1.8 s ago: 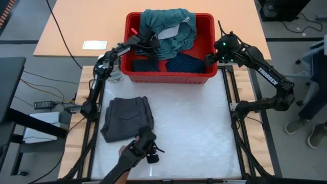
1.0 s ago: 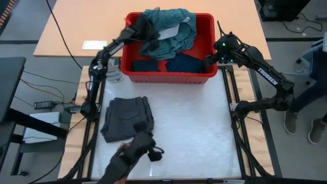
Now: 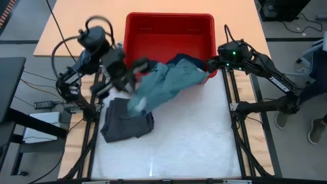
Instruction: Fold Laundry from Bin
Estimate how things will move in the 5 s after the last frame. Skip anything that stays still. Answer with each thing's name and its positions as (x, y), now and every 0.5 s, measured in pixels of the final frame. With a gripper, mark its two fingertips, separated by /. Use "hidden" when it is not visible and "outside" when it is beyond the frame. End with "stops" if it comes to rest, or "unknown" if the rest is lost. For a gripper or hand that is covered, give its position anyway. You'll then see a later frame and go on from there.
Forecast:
teal checked shirt: (165, 84) (163, 98) (167, 102) (169, 104) (170, 106) (171, 108) (172, 109) (171, 112) (171, 113) (174, 125) (175, 133)
robot's left gripper: (135, 101)/(135, 102) (139, 136)/(139, 136) (131, 167)/(131, 167) (149, 140)/(148, 142) (134, 115)/(135, 122) (130, 109)/(132, 115) (131, 104)/(133, 110) (138, 92)/(140, 98) (140, 91)/(142, 97) (135, 88)/(138, 94) (138, 77)/(140, 82)
robot's right gripper: (204, 62)/(210, 59) (198, 82)/(203, 79) (195, 99)/(200, 96) (185, 98)/(192, 94) (174, 102)/(180, 98) (173, 108)/(177, 105) (182, 142)/(185, 139) (182, 118)/(186, 114) (175, 101)/(179, 98) (181, 125)/(184, 121) (191, 119)/(195, 115)

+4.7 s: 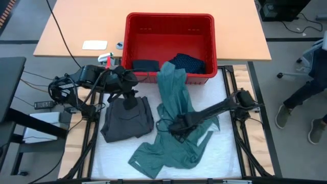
red plastic bin: (169, 48) (169, 46) (168, 44) (168, 42) (168, 34) (169, 26) stops
folded dark gray trousers: (128, 119) (128, 119) (128, 119) (128, 119) (128, 119) (128, 119) (128, 119) (128, 119) (124, 120) (118, 120) (118, 120)
navy dotted garment: (185, 64) (185, 62) (184, 60) (183, 58) (184, 50) (184, 41) stops
robot's left gripper: (135, 85)/(138, 91) (141, 76)/(143, 81) (158, 87)/(159, 90) (156, 72)/(157, 75) (158, 45)/(159, 48) (153, 48)/(154, 51) (156, 82)/(157, 85) (144, 108)/(146, 111) (122, 124)/(123, 127) (112, 121)/(115, 124) (144, 125)/(144, 129)
robot's right gripper: (186, 131)/(189, 127) (196, 103)/(200, 99) (198, 85)/(200, 82) (197, 69)/(198, 68) (194, 55)/(195, 54) (195, 53)/(197, 52) (187, 83)/(187, 82) (187, 109)/(187, 109) (189, 124)/(189, 124) (191, 115)/(191, 115) (195, 135)/(196, 132)

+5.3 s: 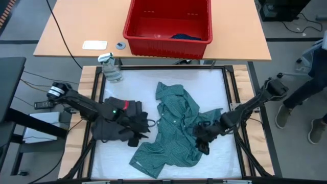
teal checked shirt: (176, 133) (176, 133) (176, 133) (178, 130) (175, 138) (173, 137) (177, 124) (180, 111) (181, 105) stops
robot's left gripper: (150, 132)/(148, 137) (158, 138)/(153, 145) (158, 140)/(155, 143) (154, 141)/(154, 141) (150, 134)/(150, 134) (154, 98)/(154, 99) (157, 80)/(158, 80) (151, 65)/(152, 66) (142, 73)/(145, 76) (144, 107)/(146, 111) (147, 114)/(149, 118)
robot's right gripper: (195, 147)/(196, 143) (197, 158)/(198, 153) (198, 164)/(199, 159) (202, 161)/(202, 160) (214, 156)/(214, 156) (220, 120)/(220, 120) (211, 94)/(211, 94) (207, 81)/(211, 79) (196, 107)/(199, 104) (201, 123)/(203, 120) (204, 132)/(206, 128)

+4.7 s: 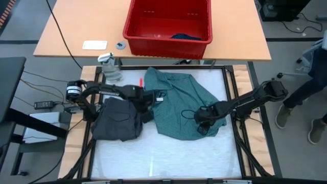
teal checked shirt: (181, 105) (182, 107) (185, 108) (184, 108) (184, 108) (180, 105) (179, 96) (177, 86) (179, 84) (177, 111) (178, 122)
robot's left gripper: (144, 113)/(147, 117) (147, 114)/(148, 117) (155, 105)/(156, 106) (143, 105)/(143, 105) (142, 101)/(142, 101) (135, 81)/(135, 81) (132, 55)/(132, 55) (133, 28)/(133, 28) (134, 78)/(134, 79) (129, 119)/(129, 120) (124, 131)/(124, 136)
robot's right gripper: (203, 128)/(205, 125) (209, 132)/(210, 129) (209, 140)/(209, 136) (205, 144)/(205, 138) (208, 142)/(208, 142) (222, 117)/(222, 117) (231, 83)/(231, 83) (237, 56)/(237, 56) (225, 102)/(225, 102) (214, 142)/(214, 142) (216, 163)/(215, 161)

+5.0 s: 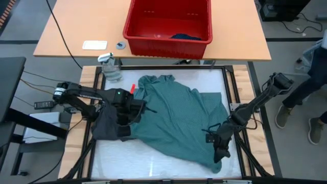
teal checked shirt: (178, 122) (176, 123) (176, 122) (176, 119) (176, 113) (177, 108) stops
robot's left gripper: (124, 131)/(124, 136) (140, 109)/(141, 113) (155, 95)/(156, 98) (156, 85)/(158, 88) (156, 71)/(157, 74) (137, 87)/(140, 91) (124, 123)/(126, 128) (128, 123)/(126, 129) (130, 123)/(128, 126) (133, 131)/(133, 131) (130, 137)/(130, 137)
robot's right gripper: (216, 163)/(215, 161) (207, 136)/(209, 133) (206, 109)/(208, 108) (211, 95)/(211, 94) (210, 88)/(211, 88) (201, 106)/(201, 105) (189, 126)/(190, 126) (188, 141)/(188, 140) (192, 145)/(193, 144) (205, 149)/(205, 147) (208, 155)/(208, 149)

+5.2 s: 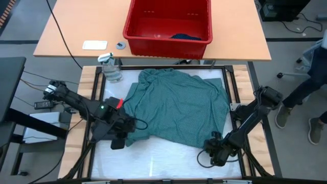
teal checked shirt: (177, 109) (177, 114) (177, 119) (177, 116) (179, 111) (179, 109) (179, 108) (178, 110) (180, 121) stops
robot's left gripper: (127, 139)/(127, 139) (123, 142)/(123, 142) (119, 149)/(119, 149) (136, 111)/(136, 111) (138, 97)/(138, 97) (134, 89)/(135, 90) (139, 86)/(141, 89) (157, 94)/(159, 97) (169, 96)/(170, 99) (163, 93)/(164, 96) (158, 96)/(159, 97)
robot's right gripper: (208, 153)/(209, 147) (221, 160)/(221, 160) (228, 164)/(228, 164) (222, 139)/(222, 139) (224, 135)/(224, 135) (220, 129)/(221, 128) (211, 132)/(212, 131) (213, 140)/(213, 140) (199, 167)/(199, 167) (206, 133)/(206, 132) (210, 137)/(210, 137)

